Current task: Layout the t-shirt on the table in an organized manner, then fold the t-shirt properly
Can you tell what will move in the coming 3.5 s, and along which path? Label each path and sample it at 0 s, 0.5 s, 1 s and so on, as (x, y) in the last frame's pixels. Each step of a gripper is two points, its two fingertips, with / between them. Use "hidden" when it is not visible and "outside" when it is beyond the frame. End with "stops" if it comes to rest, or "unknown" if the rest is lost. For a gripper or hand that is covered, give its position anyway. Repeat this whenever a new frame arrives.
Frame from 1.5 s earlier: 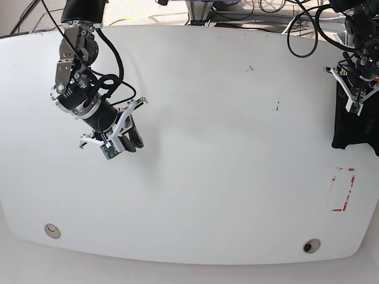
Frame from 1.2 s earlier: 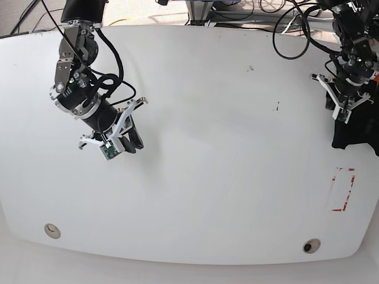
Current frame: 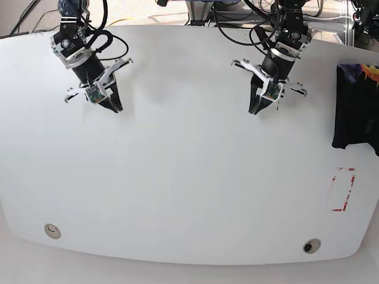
robot's left gripper: (257, 113)/(255, 113) (267, 58)/(266, 57) (272, 23)/(271, 23) (279, 2)/(279, 2) outside outside outside outside
robot's right gripper: (120, 113)/(117, 114) (117, 55)/(115, 56) (115, 17)/(113, 18) outside outside outside outside outside

